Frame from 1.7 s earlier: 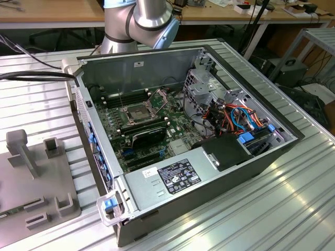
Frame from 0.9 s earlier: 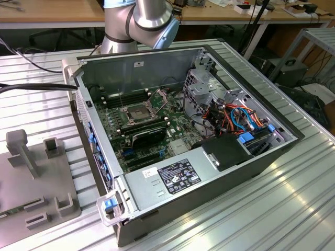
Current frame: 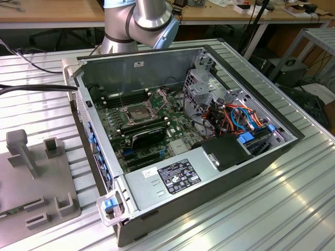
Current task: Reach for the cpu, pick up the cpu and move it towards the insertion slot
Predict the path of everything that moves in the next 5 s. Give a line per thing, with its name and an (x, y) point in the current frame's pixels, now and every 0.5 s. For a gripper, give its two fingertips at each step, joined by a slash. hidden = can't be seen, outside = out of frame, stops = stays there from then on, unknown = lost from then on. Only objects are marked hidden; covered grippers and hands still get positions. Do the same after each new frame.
gripper: outside outside outside outside outside outside stops

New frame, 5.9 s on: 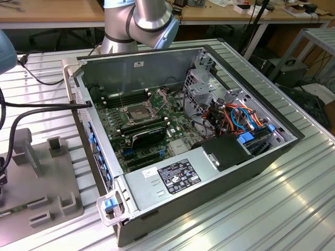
gripper: (2, 199)/outside (3, 199)/outside (3, 199)/outside (3, 199)/outside (1, 200)/outside (0, 199)/outside outside outside outside outside outside

